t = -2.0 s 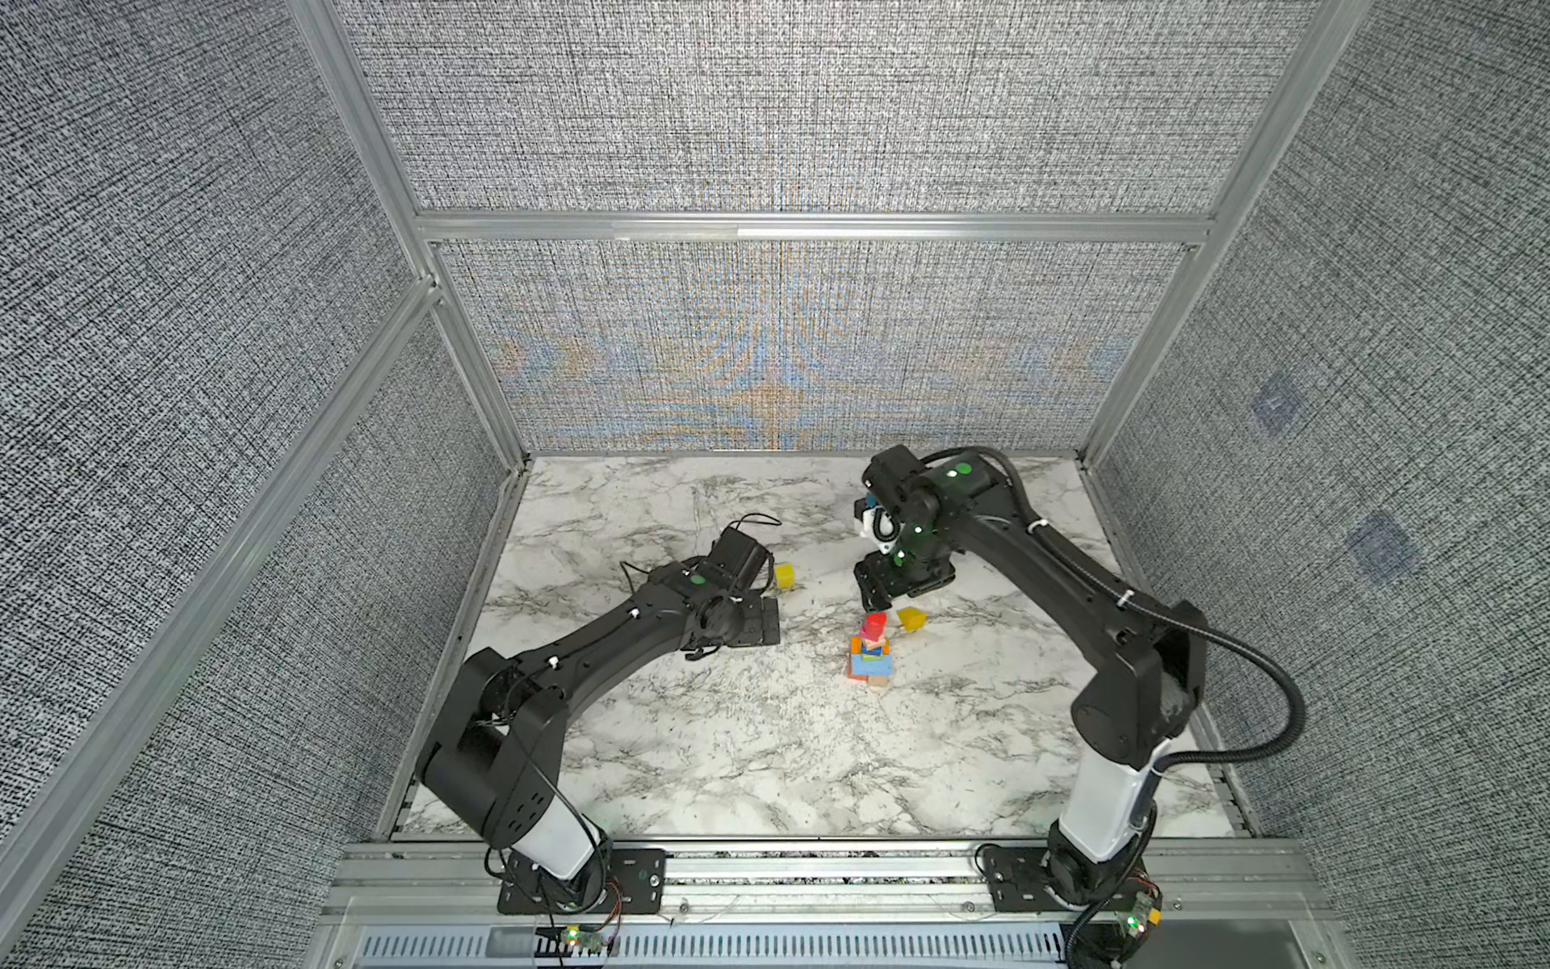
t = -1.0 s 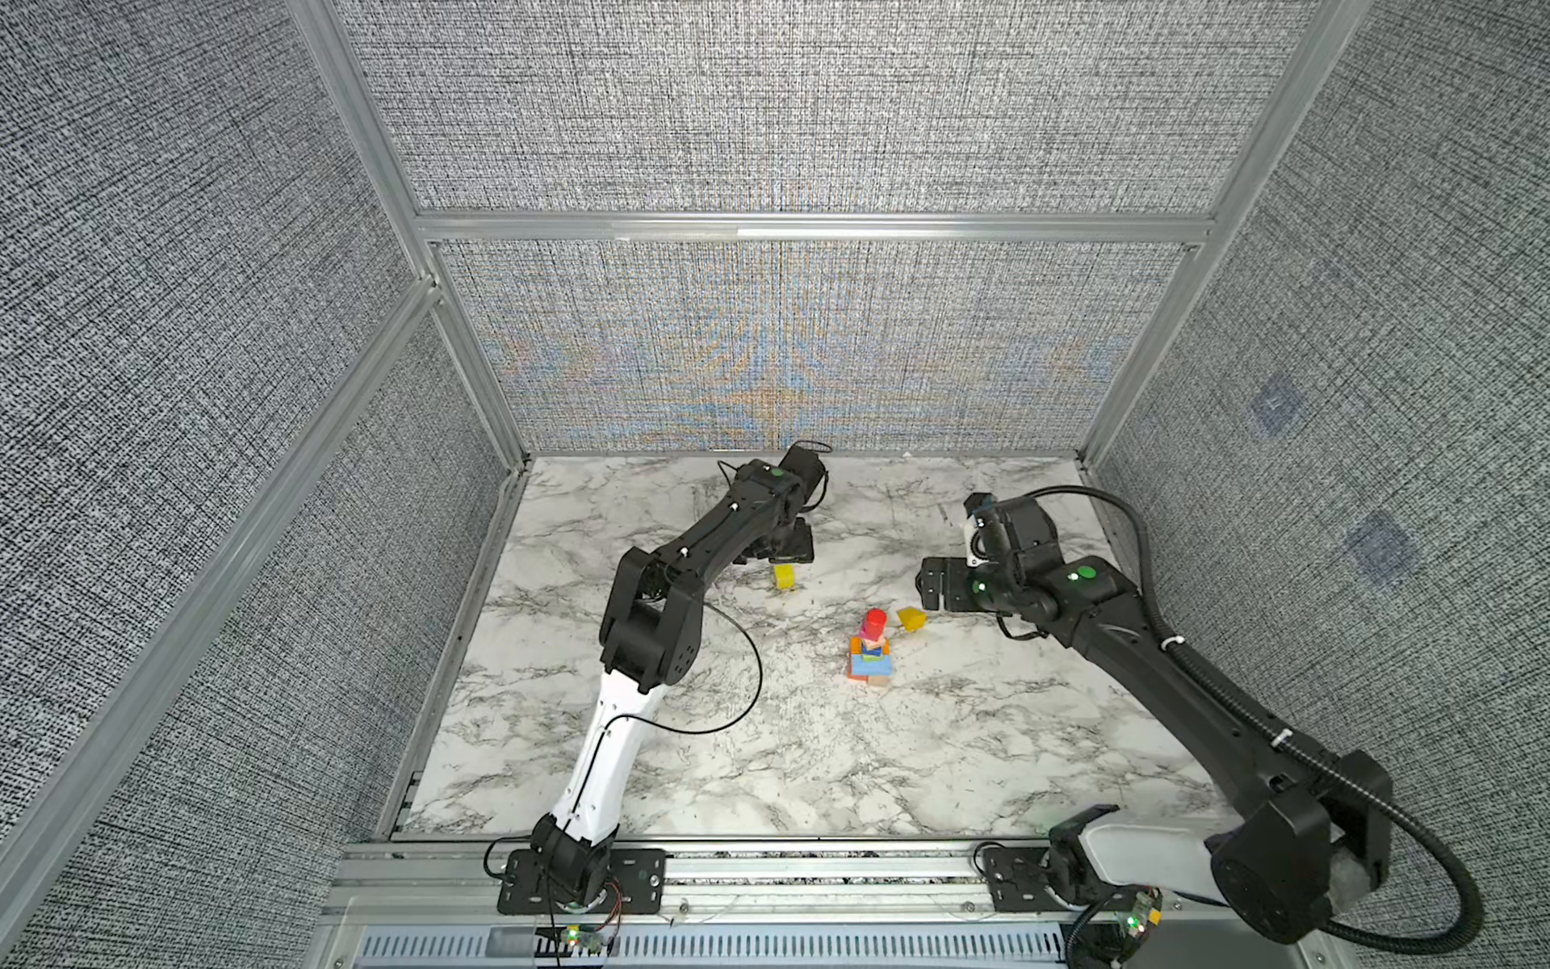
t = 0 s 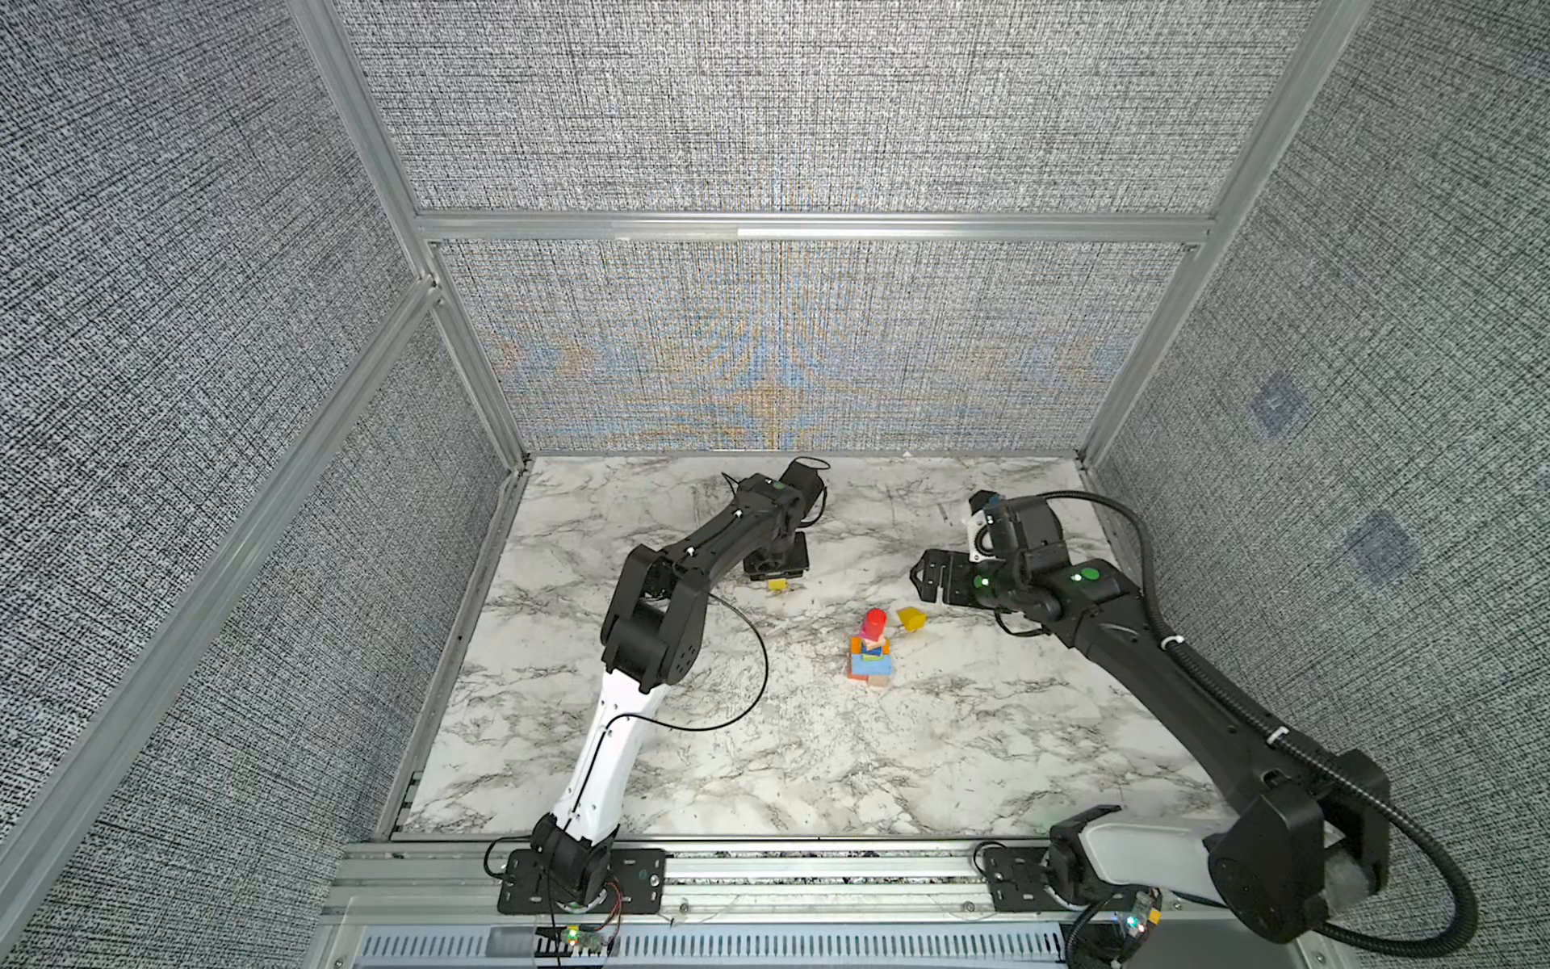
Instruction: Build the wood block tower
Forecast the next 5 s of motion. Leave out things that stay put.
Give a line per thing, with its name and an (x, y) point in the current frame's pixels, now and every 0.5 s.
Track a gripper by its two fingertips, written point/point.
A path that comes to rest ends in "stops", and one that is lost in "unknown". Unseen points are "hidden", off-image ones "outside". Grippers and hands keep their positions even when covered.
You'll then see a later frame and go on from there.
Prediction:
yellow cube block: (777, 581) (775, 581) (777, 580) (783, 570) (790, 547) (823, 540) (849, 558) (864, 586) (872, 601) stops
robot's left gripper: (764, 577)/(786, 575) (761, 570)/(781, 568) (762, 572)/(791, 569) (771, 570)/(785, 569) (780, 540)/(796, 540) (816, 529)/(833, 532) (846, 548)/(863, 555) (858, 578)/(875, 587) (875, 590)/(891, 599) stops
robot's right gripper: (913, 574)/(968, 581) (908, 576)/(963, 583) (906, 574)/(961, 581) (905, 572)/(959, 577) (902, 575)/(957, 580) (906, 574)/(961, 579) (915, 585)/(970, 592) (926, 596)/(981, 605) stops

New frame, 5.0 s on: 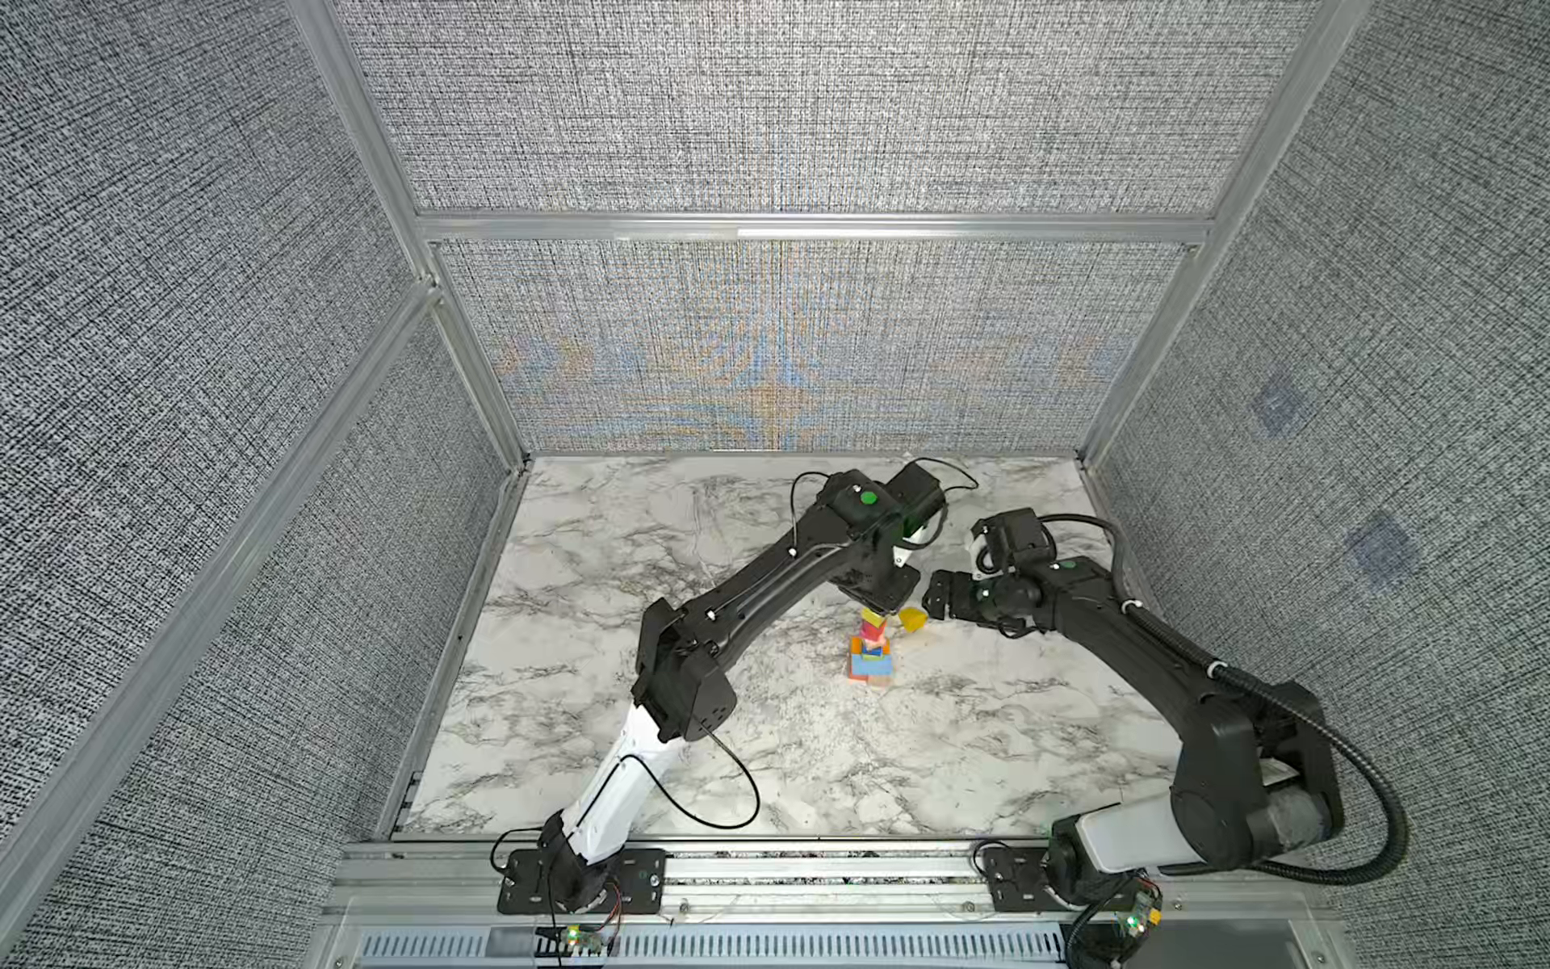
yellow-orange triangular block: (913, 620) (913, 620) (913, 620) (913, 620) (913, 620) (913, 620) (913, 619) (913, 611) (899, 574) (874, 517) (850, 460)
robot's left gripper: (872, 599)/(888, 609) (873, 600)/(889, 610) (873, 600)/(890, 610) (865, 594)/(896, 613) (852, 562)/(906, 594) (773, 555)/(834, 581) (733, 579)/(794, 594) (727, 587)/(787, 599) (721, 581)/(781, 589) (730, 533)/(773, 525) (786, 486)/(807, 476)
robot's right gripper: (924, 603)/(978, 612) (924, 602)/(978, 612) (924, 602)/(978, 612) (924, 603)/(978, 613) (931, 607)/(964, 613) (910, 624)/(946, 631) (904, 620)/(933, 621) (907, 617)/(925, 616) (908, 605)/(923, 605) (905, 518)/(918, 521) (862, 461)/(869, 467)

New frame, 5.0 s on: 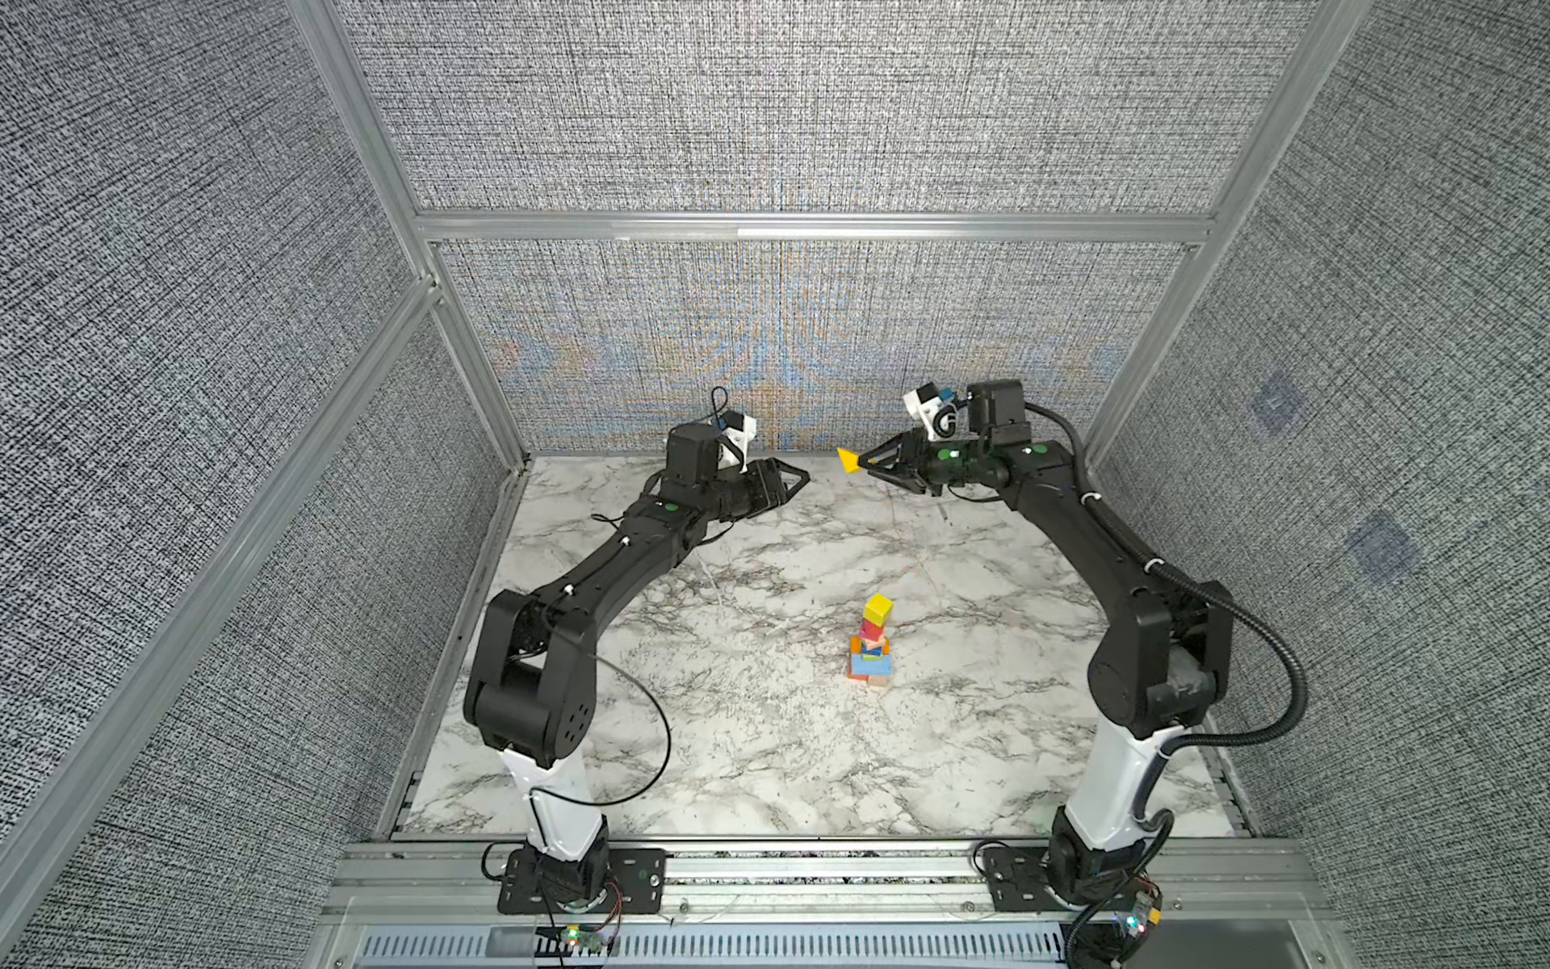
yellow-orange triangular block: (850, 460) (843, 448) (836, 436) (833, 426) (831, 424) (834, 424) (830, 431) (787, 497) (753, 584) (741, 622) (741, 615)
robot's left gripper: (786, 486)/(807, 476) (812, 445)/(823, 437) (824, 431)/(831, 425) (827, 427)/(831, 422) (831, 430)/(836, 423) (834, 431)/(837, 426) (822, 433)/(829, 428) (770, 491)/(785, 487) (734, 597)/(750, 595) stops
robot's right gripper: (862, 461)/(869, 468) (848, 437)/(852, 445) (843, 431)/(846, 441) (844, 426)/(846, 435) (843, 425)/(845, 434) (844, 423)/(847, 437) (874, 421)/(884, 447) (902, 494)/(927, 513) (910, 530)/(934, 546) (910, 552)/(934, 566) (904, 557)/(928, 569)

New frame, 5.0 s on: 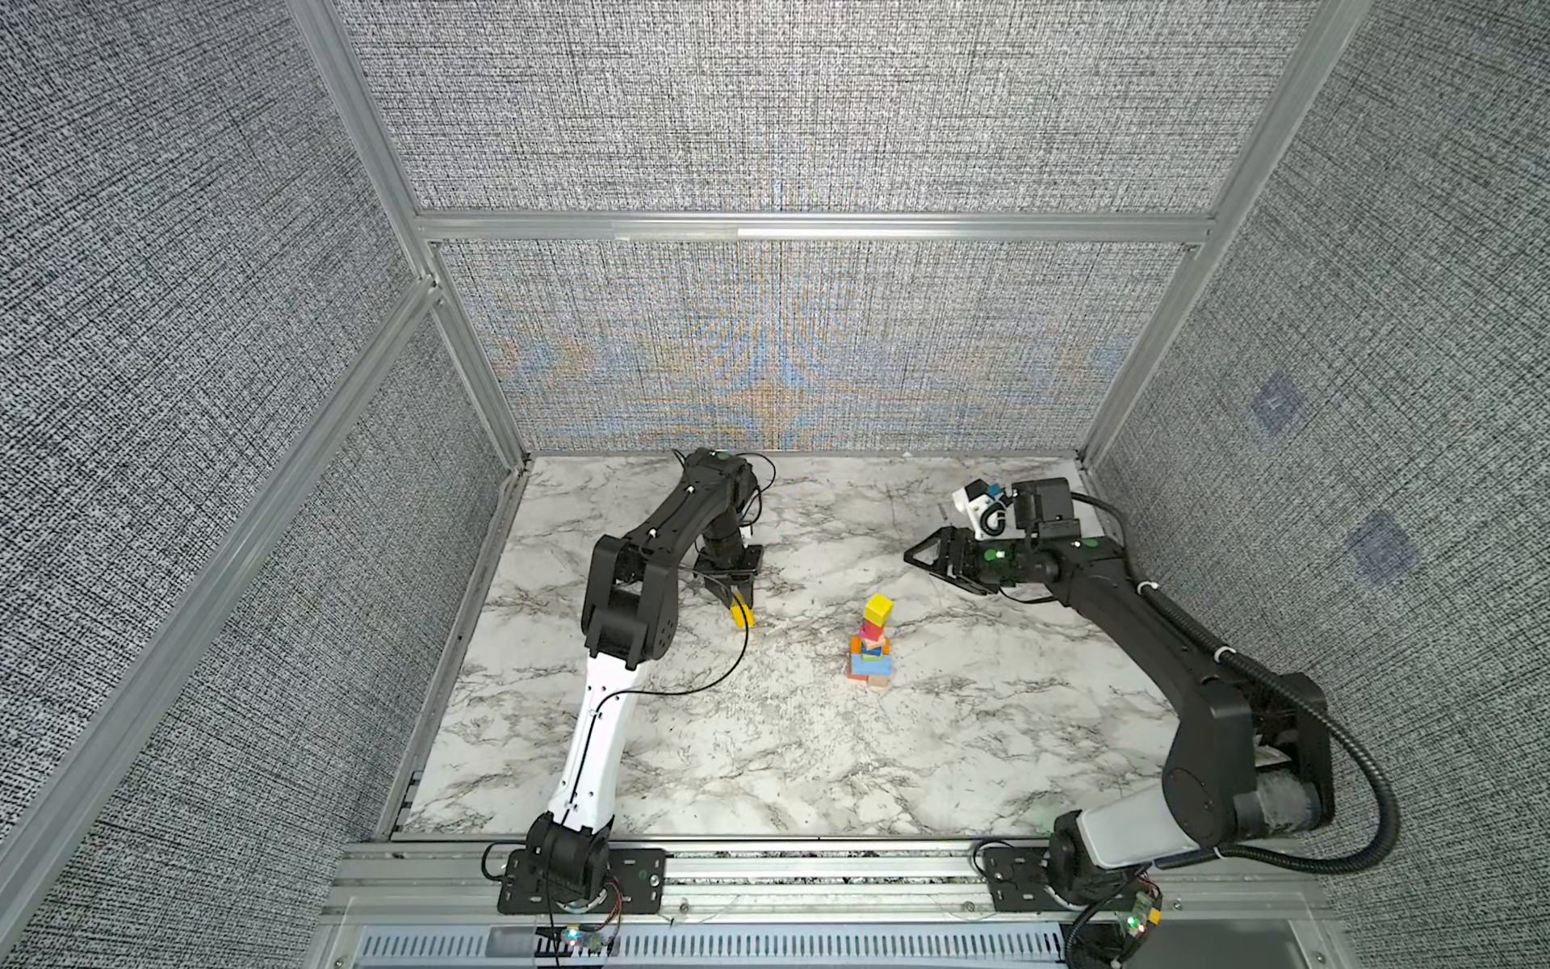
yellow-orange triangular block: (741, 615) (736, 618) (736, 618) (736, 618) (736, 619) (736, 620) (739, 620) (741, 598) (760, 569) (792, 562) (836, 572)
robot's left gripper: (733, 608)/(749, 607) (723, 607)/(749, 607) (706, 593)/(744, 595) (716, 591)/(753, 594) (722, 601)/(755, 604) (728, 610)/(751, 611) (734, 610)/(750, 611) (736, 586)/(752, 588) (756, 556)/(773, 559) (789, 543)/(807, 550) (834, 552)/(851, 561)

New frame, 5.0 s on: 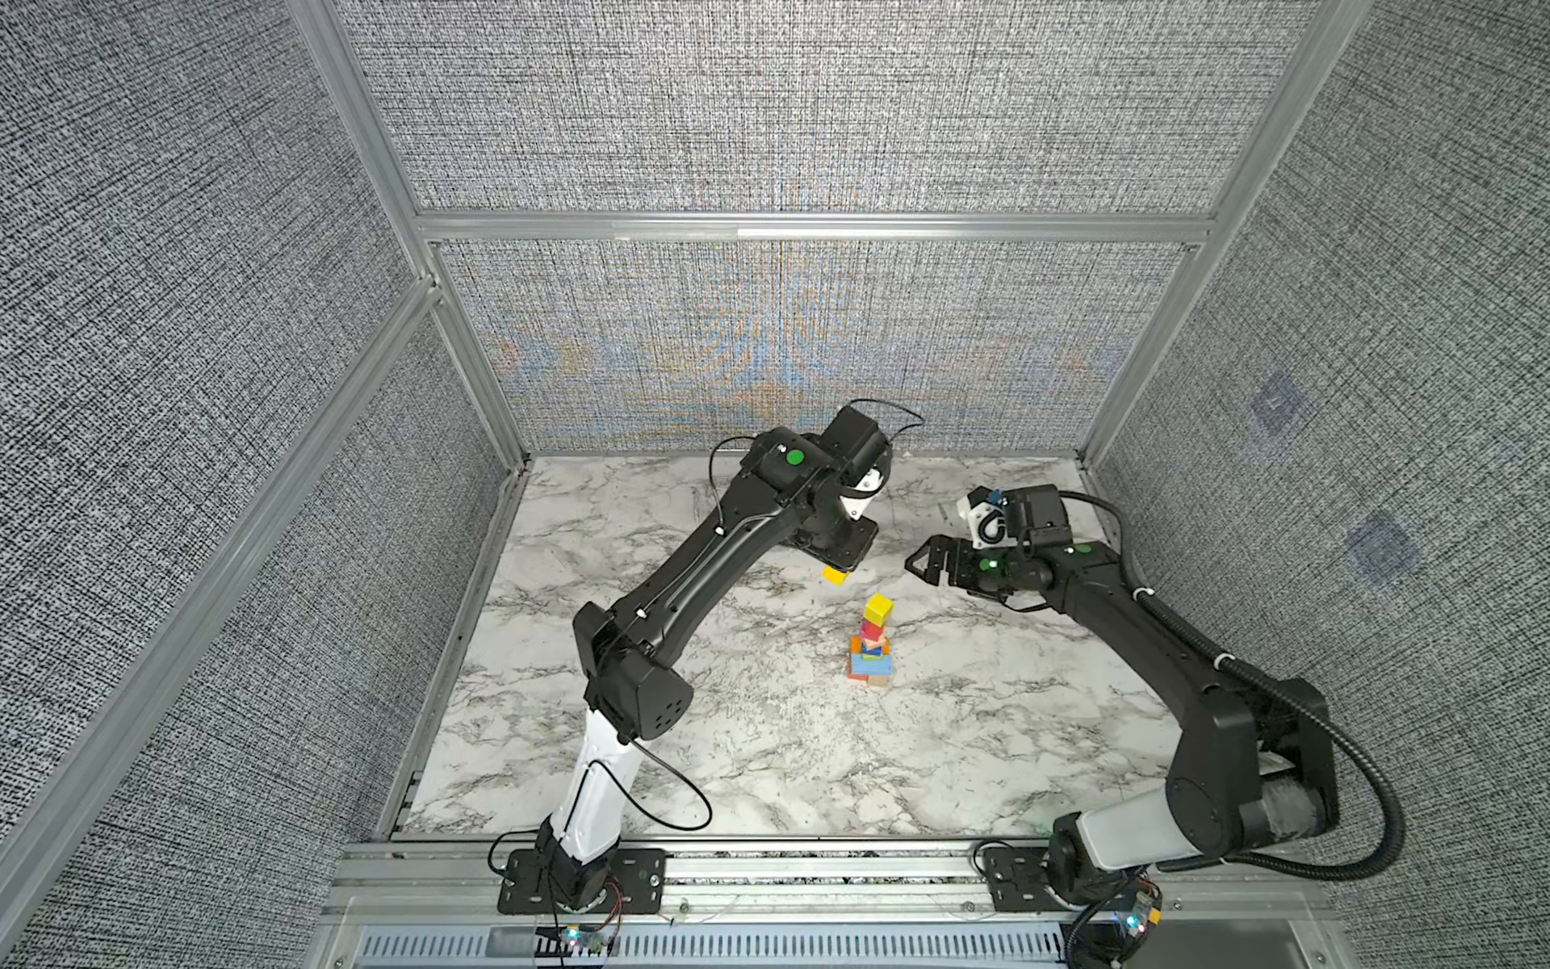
yellow-orange triangular block: (836, 572) (858, 584) (868, 594) stops
robot's left gripper: (837, 552)/(854, 561) (863, 565)/(880, 576) (873, 575)/(889, 586) (876, 583)/(892, 594) (874, 584)/(890, 595) (878, 585)/(894, 596) (878, 586)/(894, 597) (875, 586)/(896, 601) (868, 577)/(905, 602) (831, 520)/(890, 560) (683, 492)/(751, 513)
robot's right gripper: (907, 564)/(952, 578) (910, 563)/(956, 577) (910, 564)/(956, 579) (909, 565)/(956, 579) (909, 565)/(956, 580) (909, 566)/(955, 580) (909, 566)/(955, 580) (908, 566)/(954, 580) (908, 566)/(954, 581) (921, 557)/(968, 572) (966, 562)/(1023, 574)

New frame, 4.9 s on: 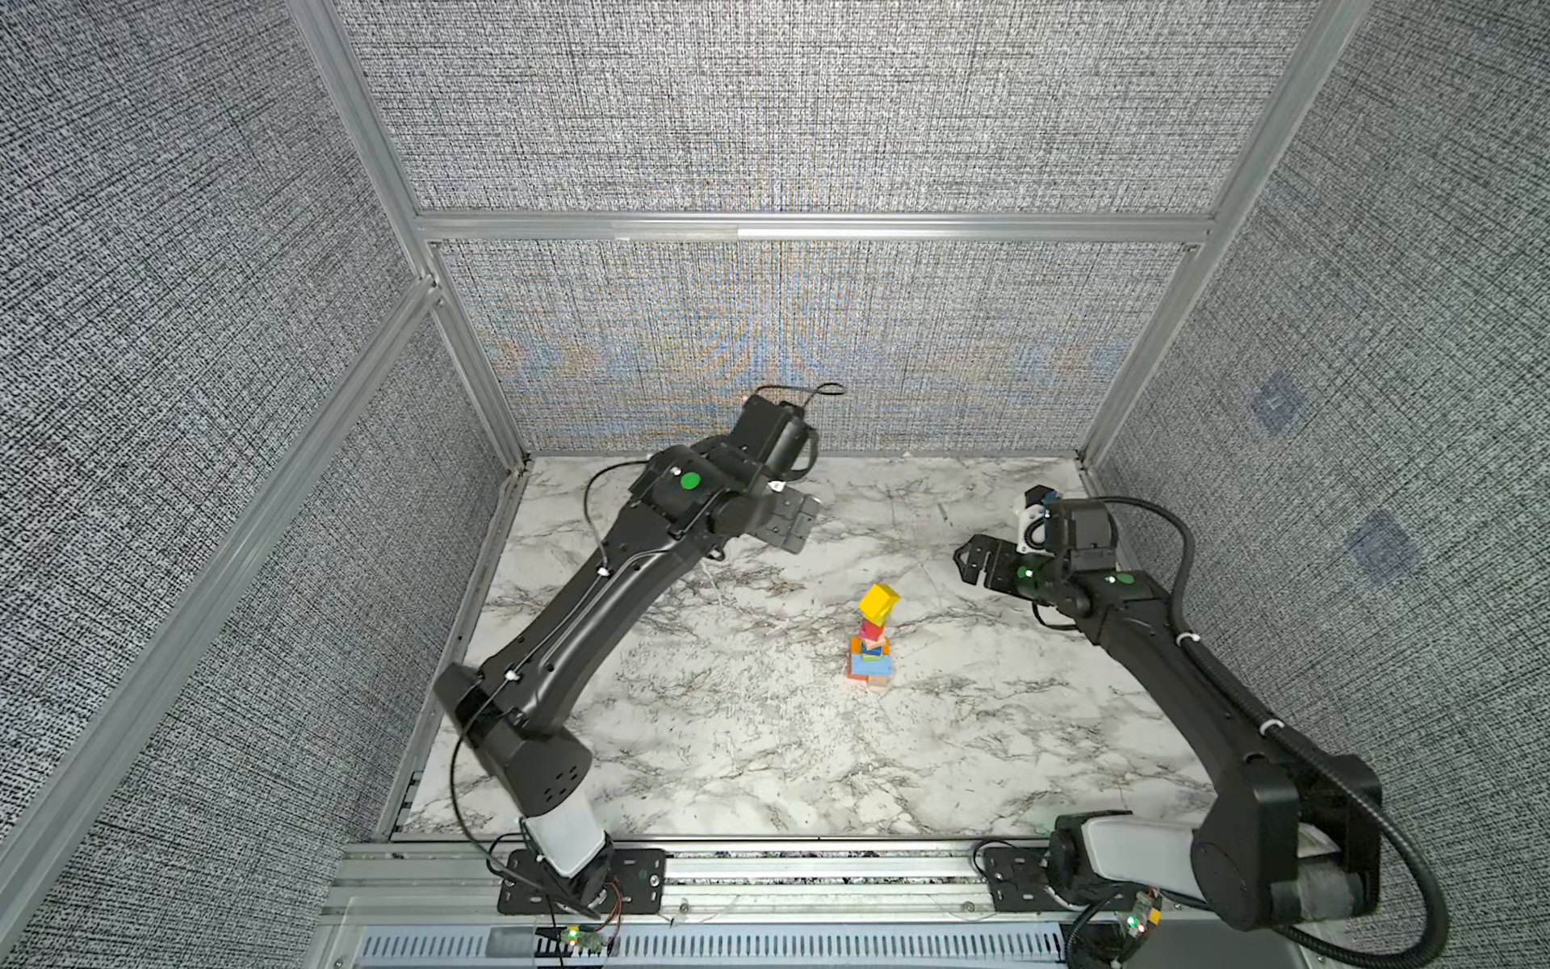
robot's left gripper: (732, 486)/(798, 515) (580, 539)/(651, 534) (538, 608)/(603, 595) (547, 594)/(608, 581) (544, 595)/(605, 580) (545, 585)/(607, 571) (557, 602)/(618, 592) (555, 590)/(616, 579) (555, 590)/(616, 579) (555, 593)/(615, 582) (556, 577)/(617, 567)
robot's right gripper: (955, 555)/(1009, 570) (997, 586)/(1061, 595) (993, 606)/(1057, 609) (986, 602)/(1049, 604) (977, 594)/(1038, 595) (973, 582)/(1032, 581) (972, 583)/(1032, 583) (973, 583)/(1033, 583) (973, 584)/(1032, 584) (973, 585)/(1032, 585) (967, 578)/(1024, 574)

